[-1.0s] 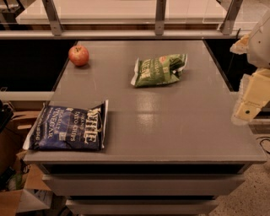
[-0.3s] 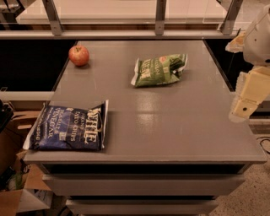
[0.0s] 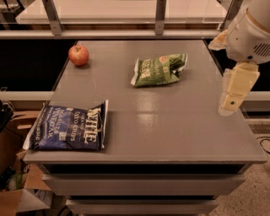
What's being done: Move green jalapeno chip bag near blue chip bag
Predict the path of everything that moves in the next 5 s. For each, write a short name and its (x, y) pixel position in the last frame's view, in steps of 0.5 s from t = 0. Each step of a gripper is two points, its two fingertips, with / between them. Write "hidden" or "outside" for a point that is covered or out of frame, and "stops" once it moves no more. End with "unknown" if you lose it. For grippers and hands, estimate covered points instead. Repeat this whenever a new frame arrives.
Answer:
green jalapeno chip bag: (159, 70) (159, 70) (159, 70) (159, 70) (159, 70) (161, 71) (162, 69) (162, 63) (159, 53) (151, 47) (139, 48)
robot gripper: (210, 47)/(225, 113) (183, 46)/(208, 105) (163, 47)/(193, 98) (150, 48)/(182, 92) (148, 49)/(176, 89) (152, 60)/(170, 84) (155, 64)/(166, 79) (156, 61)/(163, 71) (153, 50)/(160, 59) (144, 44)/(152, 54) (133, 45)/(140, 55)

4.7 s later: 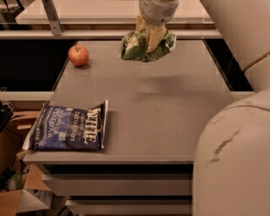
green jalapeno chip bag: (148, 46) (134, 50) (120, 54) (106, 58) (94, 60) (84, 64) (80, 71) (76, 77) (77, 87) (81, 95) (84, 95)
robot gripper: (142, 42)/(149, 52) (128, 46)/(136, 56) (115, 49)/(123, 60) (102, 52)/(111, 64) (89, 55)/(98, 67) (80, 60)/(88, 71) (76, 66)/(84, 78) (72, 73)/(80, 84) (65, 74)/(79, 90) (57, 68)/(84, 95) (49, 52)/(98, 102)

